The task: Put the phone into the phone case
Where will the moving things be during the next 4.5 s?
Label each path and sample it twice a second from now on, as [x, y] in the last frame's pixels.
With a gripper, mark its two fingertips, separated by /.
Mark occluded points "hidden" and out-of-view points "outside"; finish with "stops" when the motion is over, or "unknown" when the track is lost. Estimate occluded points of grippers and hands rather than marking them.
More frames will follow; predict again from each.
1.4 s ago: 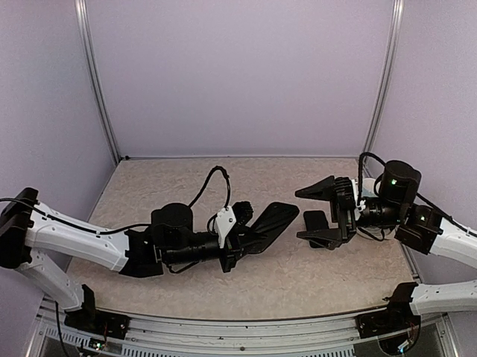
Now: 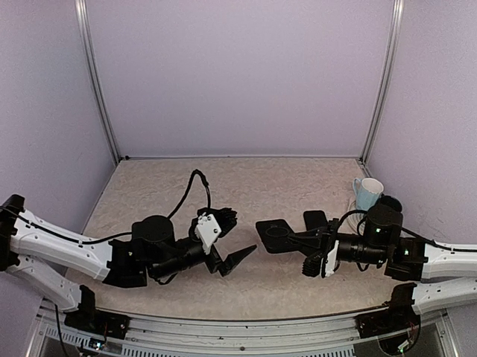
black phone in case: [277, 236] [276, 238] [275, 232] [272, 219] [270, 222] [271, 243] [271, 245] [271, 248] stops
robot's left gripper: [235, 213]/[255, 246] [215, 200]/[238, 226] [222, 202]/[244, 226] [222, 201]/[243, 226] [235, 218]/[255, 235] [246, 223]/[263, 230] [254, 239]/[265, 241] [258, 250]/[266, 251] [253, 242]/[263, 245] [170, 179]/[201, 177]
robot's right gripper: [289, 242]/[289, 238] [286, 248]/[286, 245] [285, 248]/[285, 245] [280, 209]/[280, 205] [278, 223]/[279, 222] [277, 232]/[278, 232] [277, 234]/[279, 234] [277, 234]/[286, 232] [286, 212]/[298, 208] [330, 185]/[356, 182]

